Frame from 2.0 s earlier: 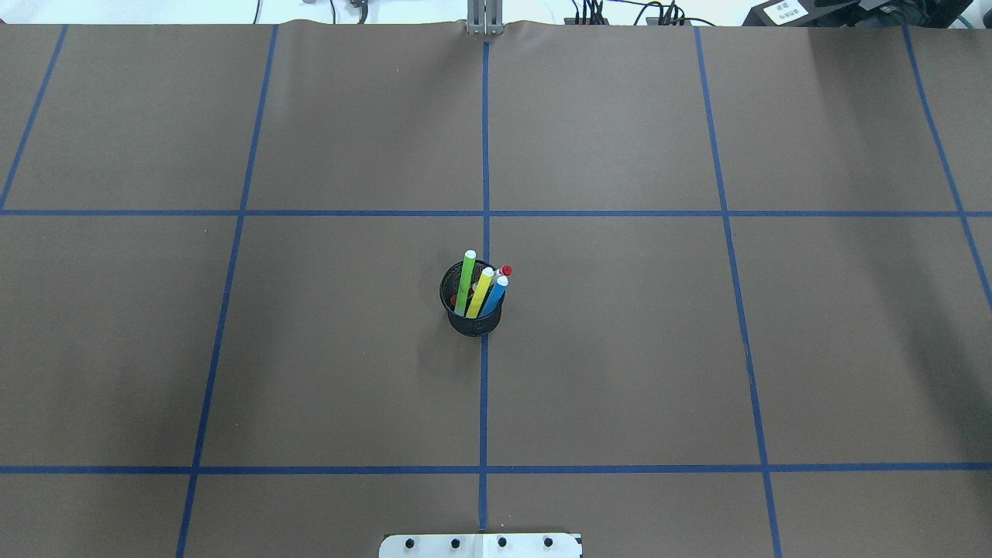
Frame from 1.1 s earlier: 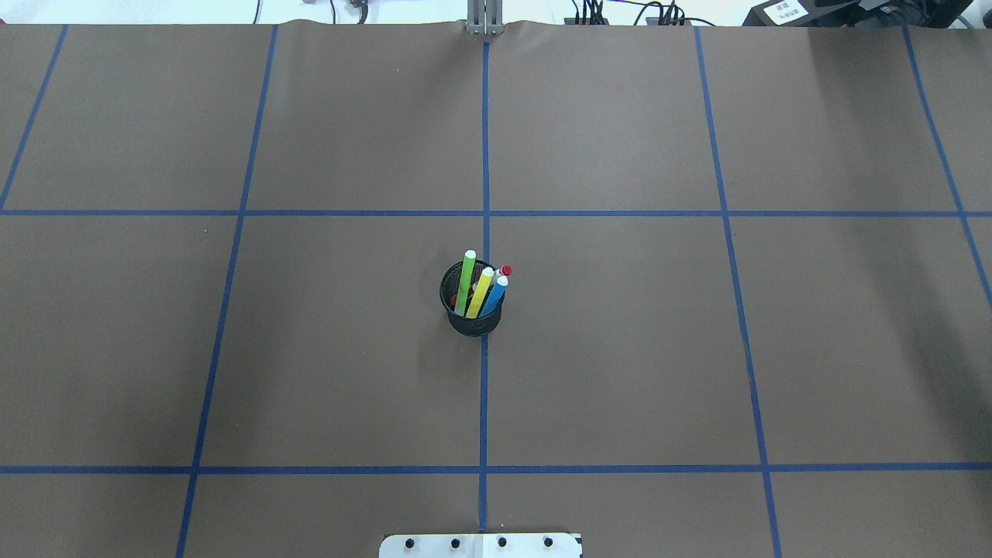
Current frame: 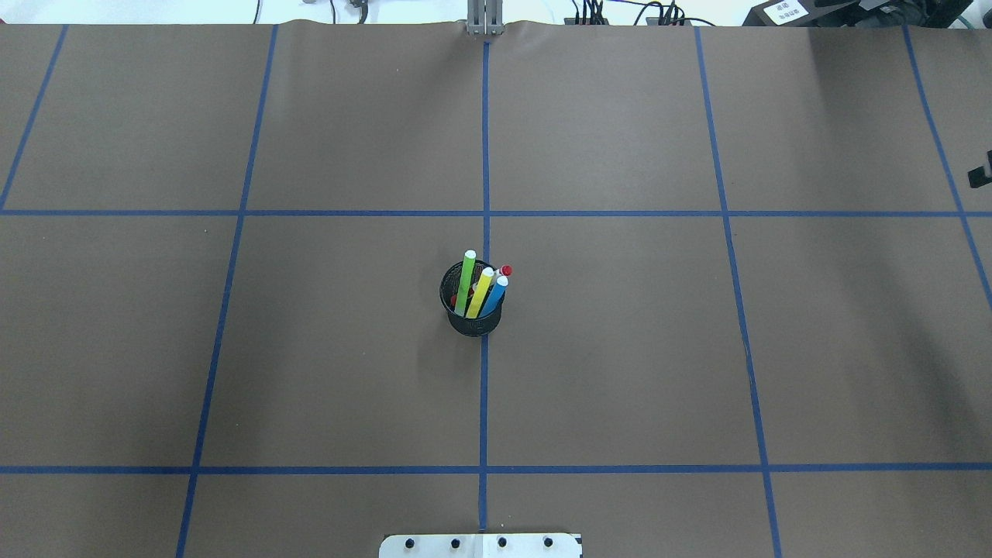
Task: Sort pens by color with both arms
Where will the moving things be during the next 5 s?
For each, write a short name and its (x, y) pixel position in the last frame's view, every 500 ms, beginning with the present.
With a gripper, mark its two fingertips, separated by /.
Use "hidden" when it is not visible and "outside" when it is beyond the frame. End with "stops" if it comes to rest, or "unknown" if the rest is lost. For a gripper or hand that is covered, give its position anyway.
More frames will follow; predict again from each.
robot's right gripper: (974, 182)/outside (856, 192)/(912, 200) (729, 213)/(786, 231) (597, 250)/(662, 274) (518, 282)/(584, 301) (488, 282)/(548, 298) (475, 287)/(527, 301) (482, 285)/(522, 295) (474, 280)/(512, 289) (483, 280)/(517, 289) (489, 280)/(519, 288)

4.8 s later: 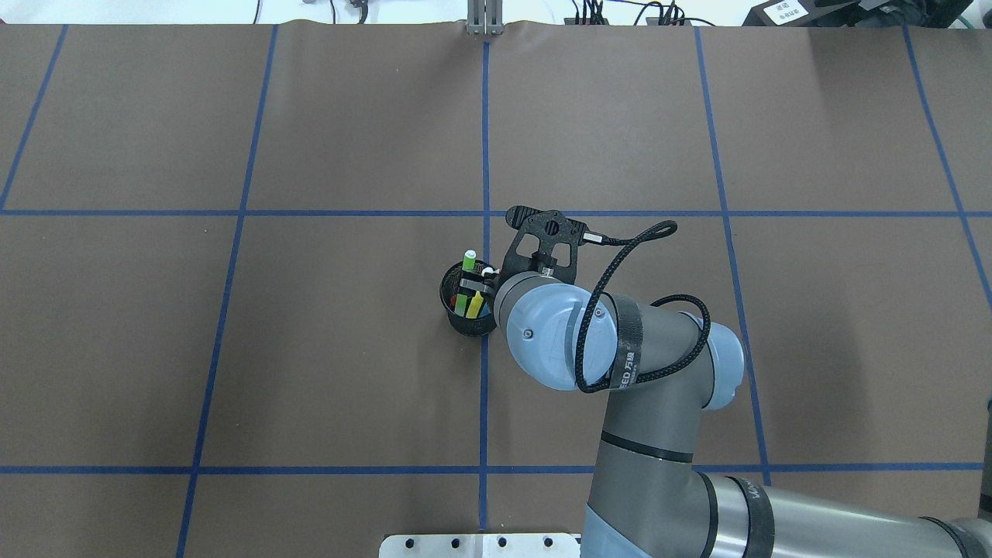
blue pen: (493, 299) (493, 299) (493, 299) (495, 295) (503, 280) (511, 264) (525, 234) (545, 192) (552, 167) (557, 170) (565, 187)
robot's right gripper: (487, 281)/(519, 289) (489, 280)/(518, 287) (490, 280)/(512, 285) (494, 281)/(505, 284) (493, 275)/(504, 278) (510, 251)/(523, 254) (547, 201)/(560, 204) (559, 151)/(572, 153) (550, 125)/(562, 126) (561, 125)/(572, 126) (574, 146)/(585, 147)

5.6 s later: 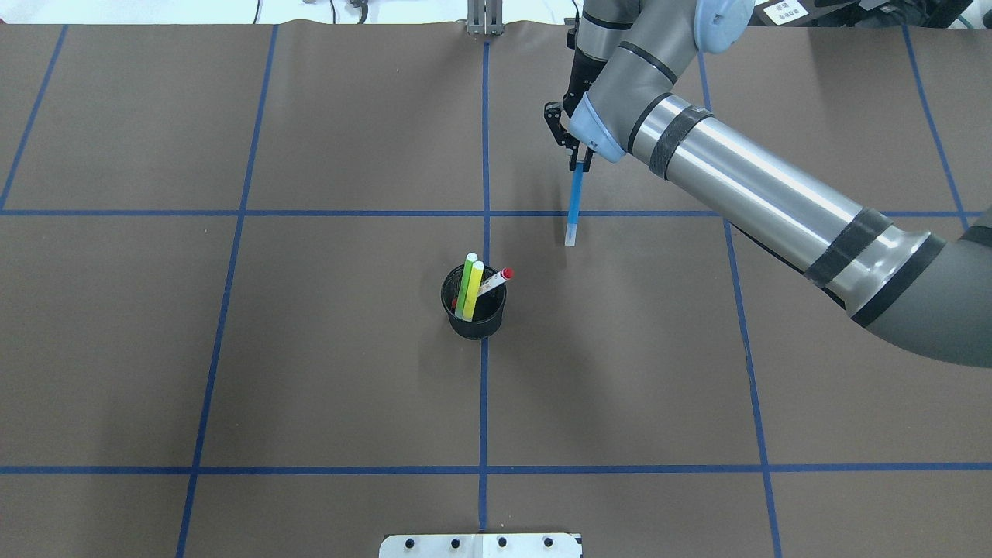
robot's left gripper: outside outside outside outside outside outside outside outside outside outside/(20, 154) (177, 196)/(246, 178)
robot's right gripper: (574, 169)/(584, 170) (574, 180)/(584, 181) (573, 182)/(583, 183) (574, 177)/(584, 178) (574, 172)/(585, 173) (556, 162)/(600, 166) (550, 136)/(605, 142) (576, 131)/(634, 144) (599, 143)/(659, 158) (638, 169)/(699, 183) (663, 182)/(723, 195)

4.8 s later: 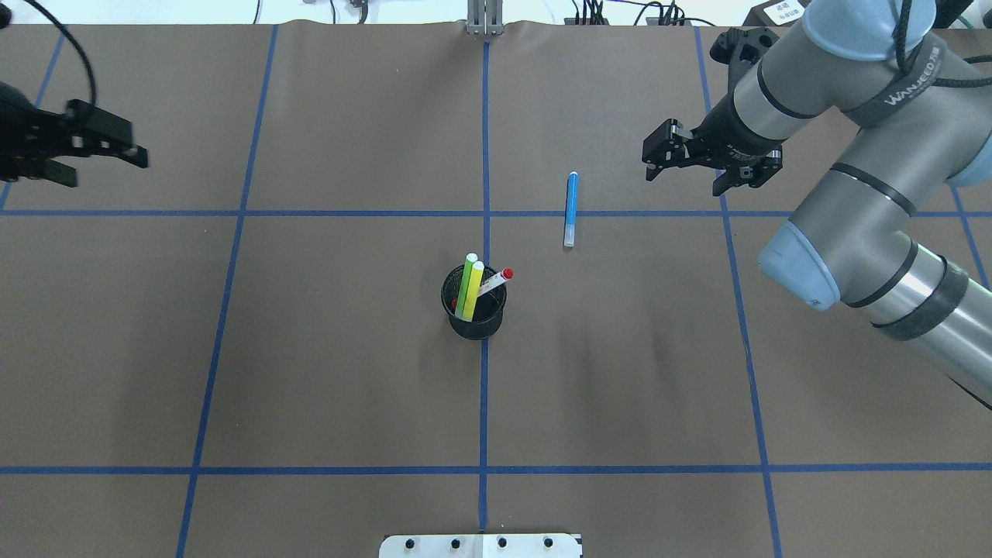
robot's left gripper: (76, 177)/(143, 160) (264, 223)/(336, 209) (382, 218)/(450, 210) (440, 229)/(503, 228) (474, 243)/(531, 246) (476, 255)/(525, 260) (482, 263)/(523, 267) (492, 268)/(516, 271) (496, 270)/(507, 272) (490, 267)/(503, 269) (495, 260)/(509, 261)
robot's right gripper: (651, 176)/(711, 190) (690, 189)/(749, 200) (732, 197)/(791, 203) (766, 198)/(826, 202) (781, 200)/(841, 202) stops

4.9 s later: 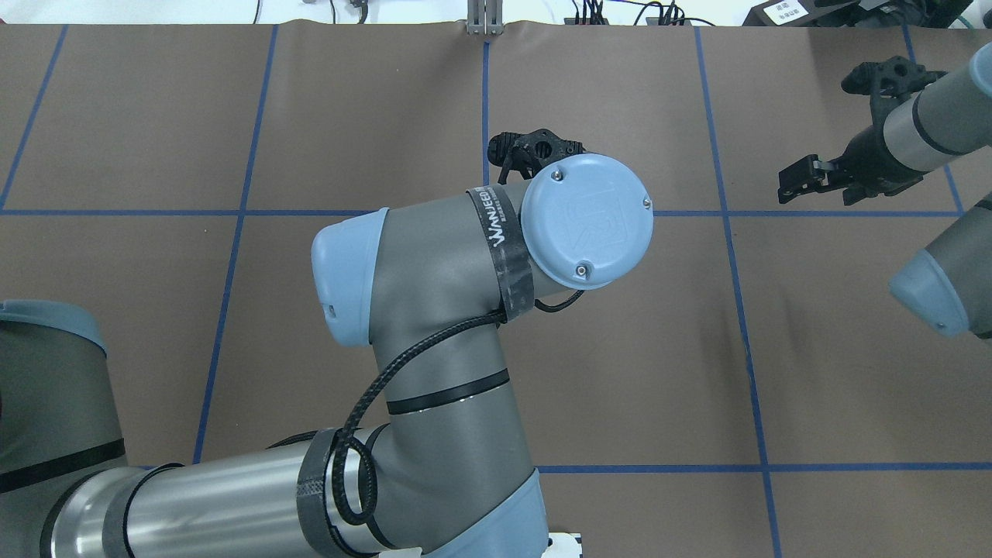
red and white marker: hidden (508, 243) (539, 179) hidden hidden (529, 167) (524, 188) (535, 166) (551, 104) (516, 71) hidden
robot's left gripper: (492, 263)/(506, 264) (506, 227)/(521, 225) (528, 176)/(542, 173) (533, 165)/(545, 159) (537, 158)/(545, 150) (518, 142)/(524, 133) (517, 157)/(521, 149) (517, 154)/(521, 145) (543, 74)/(548, 63) (498, 64)/(505, 52) (498, 86)/(507, 77)

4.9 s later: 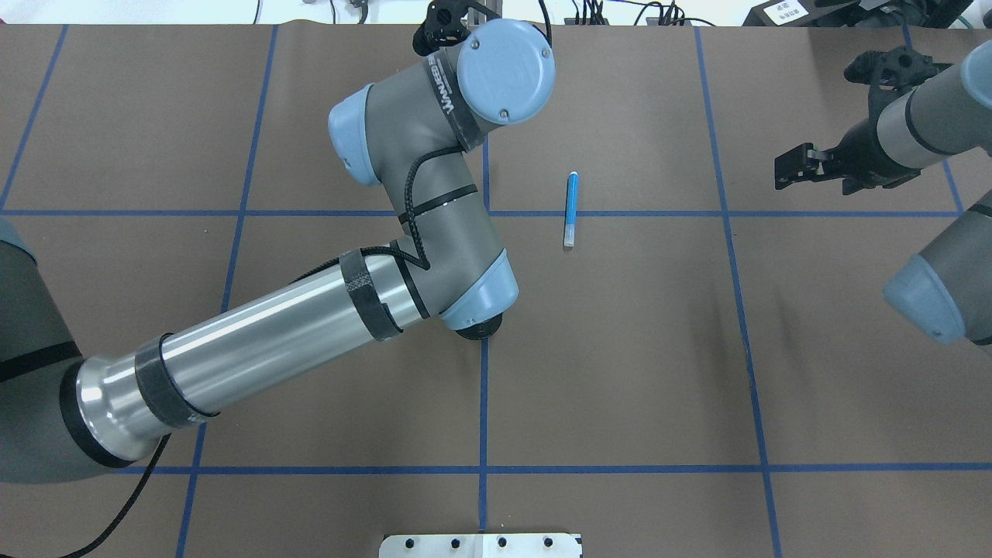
robot's left gripper: (499, 83)/(507, 74) (490, 86)/(499, 78) (505, 123)/(514, 116) (510, 138)/(520, 132) (502, 151)/(533, 134) (507, 150)/(563, 126) (440, 124)/(503, 108) (269, 121)/(334, 123) (164, 130)/(228, 135) (158, 136)/(222, 140) (158, 136)/(222, 140)
robot's right gripper: (779, 184)/(841, 188) (776, 186)/(838, 189) (773, 190)/(835, 193) (773, 190)/(835, 193) (773, 190)/(835, 193) (769, 187)/(832, 190) (747, 179)/(809, 184) (672, 187)/(732, 200) (567, 241)/(625, 261) (505, 289)/(563, 305) (479, 296)/(529, 304)

